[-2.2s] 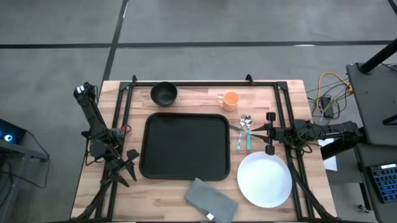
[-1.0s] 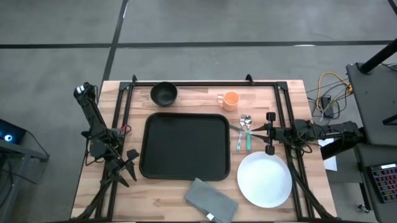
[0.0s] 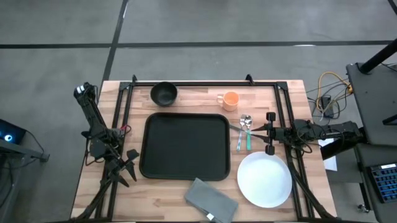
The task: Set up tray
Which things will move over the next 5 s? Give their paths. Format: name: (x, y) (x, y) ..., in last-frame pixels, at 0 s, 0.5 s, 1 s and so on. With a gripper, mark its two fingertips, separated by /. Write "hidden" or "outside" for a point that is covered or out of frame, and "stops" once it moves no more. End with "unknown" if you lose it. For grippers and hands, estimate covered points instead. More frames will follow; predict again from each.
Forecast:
robot's right gripper: (251, 134)/(251, 132) (251, 134)/(251, 132) (252, 130)/(252, 127) (271, 119)/(271, 116) (296, 122)/(297, 118) (261, 123)/(261, 119) (231, 122)/(231, 118) (231, 106)/(232, 103) (231, 96)/(232, 93) (228, 95)/(231, 90) (226, 98)/(229, 92)

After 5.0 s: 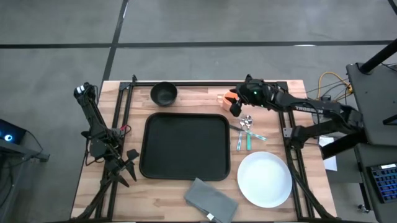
peach mug: (230, 101) (230, 101) (230, 101) hidden hidden hidden hidden (196, 114) (176, 118) (163, 123) (161, 124)
robot's right gripper: (226, 98)/(229, 92) (226, 102)/(230, 96) (224, 105)/(227, 100) (223, 107)/(226, 102) (226, 104)/(226, 104) (216, 107)/(216, 107) (205, 119)/(205, 119) (195, 119)/(195, 119) (175, 126)/(175, 126) (162, 131)/(162, 131) (162, 132)/(162, 132)

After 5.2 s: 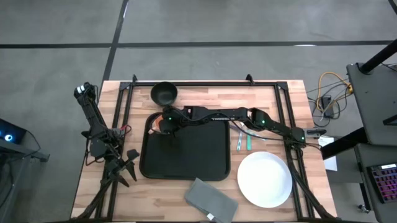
robot's right gripper: (162, 132)/(162, 132) (163, 131)/(163, 131) (163, 133)/(162, 129) (161, 133)/(160, 127) (159, 131)/(158, 124) (168, 139)/(167, 132) (167, 154)/(166, 146) (168, 139)/(170, 132) (167, 132)/(169, 125) (167, 128)/(170, 121) (167, 128)/(170, 122)

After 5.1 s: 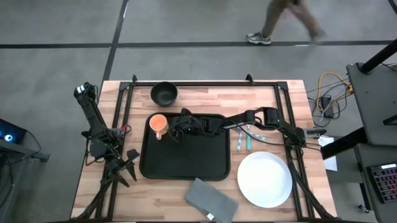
robot's right gripper: (167, 129)/(169, 122) (164, 133)/(167, 127) (163, 127)/(166, 121) (164, 128)/(167, 122) (161, 130)/(164, 123) (164, 121)/(167, 115) (169, 119)/(173, 112) (174, 132)/(175, 124) (181, 142)/(181, 134) (186, 152)/(185, 144) (199, 161)/(197, 153)

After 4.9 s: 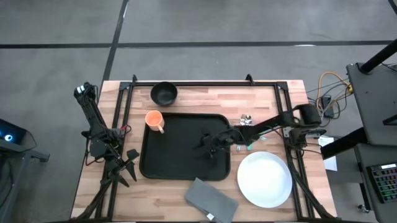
robot's right gripper: (196, 159)/(193, 151) (213, 169)/(209, 161) (224, 176)/(220, 169) (229, 180)/(225, 173) (240, 179)/(235, 171) (251, 176)/(247, 169) (247, 170)/(244, 162) (245, 167)/(242, 160) (244, 163)/(242, 156) (244, 162)/(242, 154) (239, 167)/(237, 163)

